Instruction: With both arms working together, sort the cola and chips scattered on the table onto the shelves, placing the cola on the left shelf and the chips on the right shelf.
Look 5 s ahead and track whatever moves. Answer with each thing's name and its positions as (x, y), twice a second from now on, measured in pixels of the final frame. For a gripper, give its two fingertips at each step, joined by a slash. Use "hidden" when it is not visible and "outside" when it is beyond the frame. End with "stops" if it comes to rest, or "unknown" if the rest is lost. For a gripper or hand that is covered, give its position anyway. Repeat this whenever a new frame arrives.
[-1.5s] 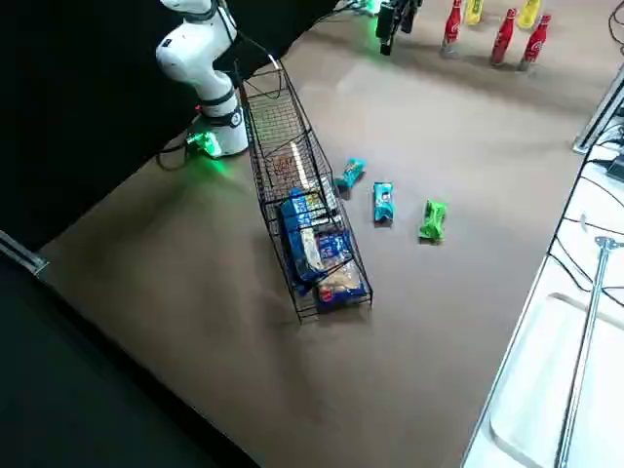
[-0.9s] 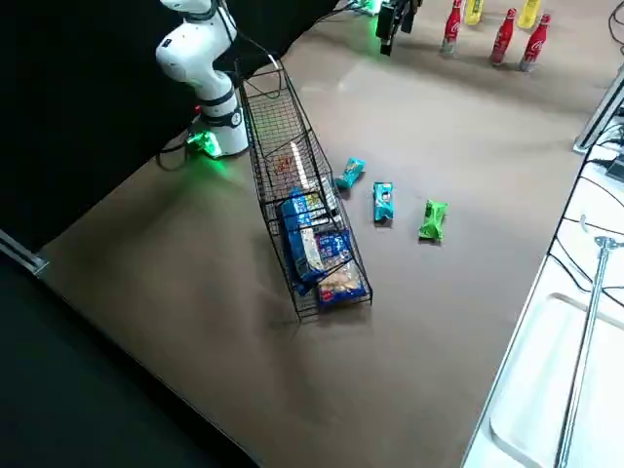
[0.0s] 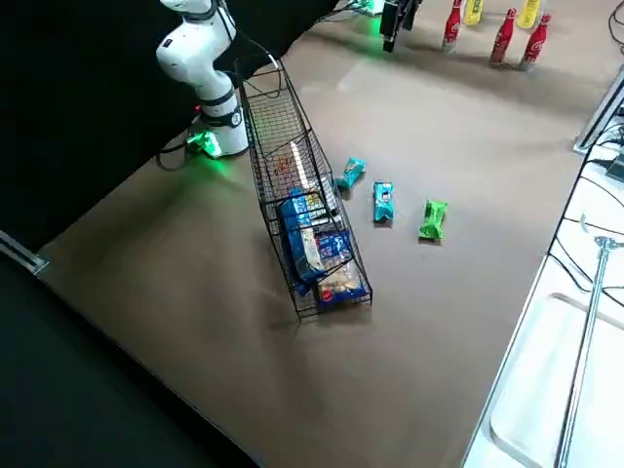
green chip bag: (433, 220) (433, 220) (433, 220) (433, 220) (433, 220) (433, 220) (433, 220) (433, 220) (434, 211) (436, 196) (428, 179)
red cola bottle: (534, 44) (534, 44) (534, 44) (534, 43) (535, 37) (535, 31) (535, 26) hidden hidden hidden hidden
robot's left gripper: outside outside (553, 13)/(557, 4) (551, 21)/(554, 14) (551, 22)/(552, 17) (550, 21)/(551, 17) outside outside outside outside outside
robot's right gripper: (390, 51)/(406, 30) (407, 80)/(420, 61) (410, 124)/(425, 106) (413, 177)/(437, 162) (418, 184)/(448, 174) (420, 198)/(453, 196) (418, 208)/(446, 208) (425, 218)/(447, 217) (434, 220)/(442, 220) (436, 196)/(437, 196) (427, 162)/(427, 162)

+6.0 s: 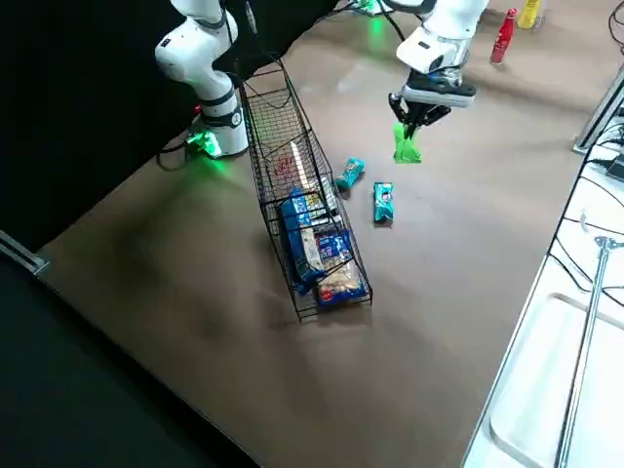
green chip bag: (407, 143) (370, 124) (334, 105) (321, 125) (311, 152) (305, 169) (303, 176) (302, 184) stops
robot's left gripper: outside outside outside outside outside outside outside outside outside outside (523, 2)/outside
robot's right gripper: (406, 136)/(406, 136) (373, 116)/(373, 116) (333, 91)/(334, 91) (318, 109)/(318, 109) (310, 150)/(311, 150) (301, 156)/(301, 156) (289, 158)/(307, 161) (296, 145)/(310, 147) (341, 111)/(356, 111) (380, 138)/(394, 139) (384, 176)/(397, 175)

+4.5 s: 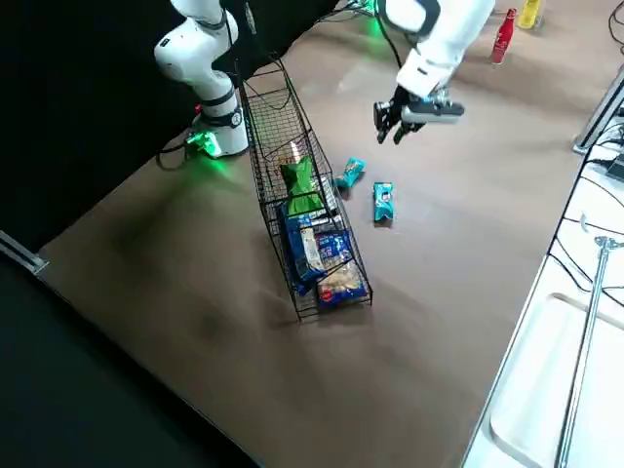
teal chip bag: (383, 201) (383, 201) (383, 201) (383, 201) (382, 200) (381, 199) (372, 162) (363, 122) (346, 110) (323, 123) (300, 136)
robot's left gripper: outside (522, 3)/outside (521, 18)/(525, 5) (521, 23)/(523, 12) (516, 21)/(518, 11) (515, 19)/(517, 9) (513, 19)/(515, 11) (514, 18)/(514, 13) outside outside outside
robot's right gripper: (380, 140)/(395, 141) (385, 178)/(398, 177) (384, 187)/(398, 186) (385, 194)/(399, 193) (384, 197)/(393, 196) (386, 194)/(386, 194) (387, 183)/(387, 183) (373, 121)/(373, 121) (345, 71)/(345, 71) (311, 72)/(311, 72) (299, 100)/(300, 100)

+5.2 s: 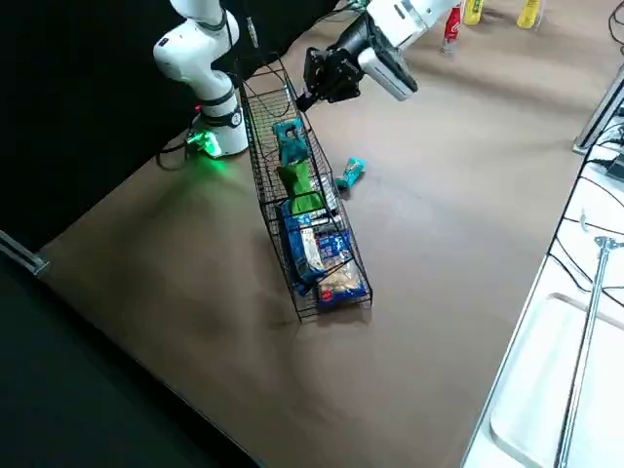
teal chip bag: (350, 173) (350, 173) (350, 173) (350, 173) (350, 173) (349, 173) (348, 173) (348, 170) (351, 150) (355, 130) (351, 109)
robot's left gripper: outside outside outside outside outside outside (453, 9)/outside (462, 3)/outside (462, 1)/outside (459, 2)/outside (458, 5)/outside
robot's right gripper: (300, 106)/(302, 107) (303, 106)/(308, 109) (330, 88)/(342, 90) (355, 100)/(380, 105) (351, 130)/(373, 134) (342, 148)/(361, 151) (340, 160)/(359, 163) (340, 167)/(357, 169) (344, 172)/(354, 174) (350, 167)/(353, 168) (357, 99)/(360, 100)

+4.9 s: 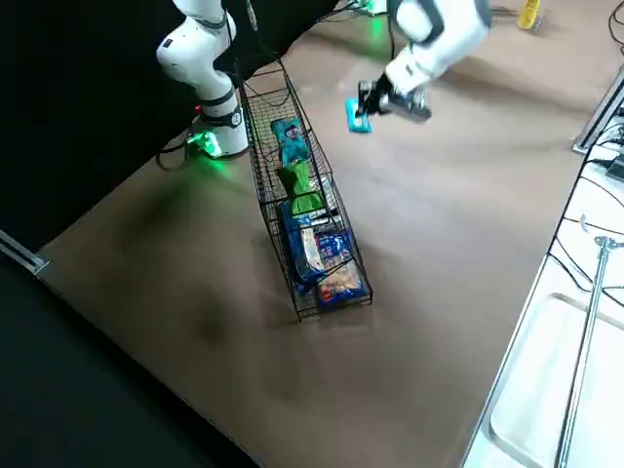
teal chip bag: (358, 115) (333, 91) (307, 67) (289, 59) (284, 84) (280, 103) stops
robot's left gripper: (458, 4)/outside (461, 6)/outside (460, 6)/(465, 1) (457, 8)/(461, 3) (456, 9)/(459, 5) outside outside outside outside outside outside
robot's right gripper: (358, 116)/(361, 117) (342, 70)/(345, 72) (316, 51)/(318, 53) (284, 60)/(286, 61) (283, 78)/(287, 80) (281, 77)/(290, 83) (303, 84)/(313, 87) (369, 101)/(382, 97) (392, 106)/(417, 96) (400, 100)/(421, 81) (397, 69)/(413, 47)

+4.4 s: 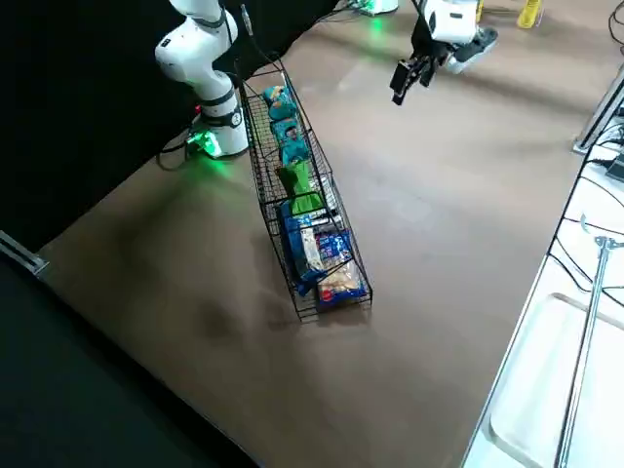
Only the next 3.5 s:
robot's right gripper: (397, 102)/(422, 86) (400, 72)/(416, 49) (380, 61)/(396, 39) (374, 54)/(390, 33) stops

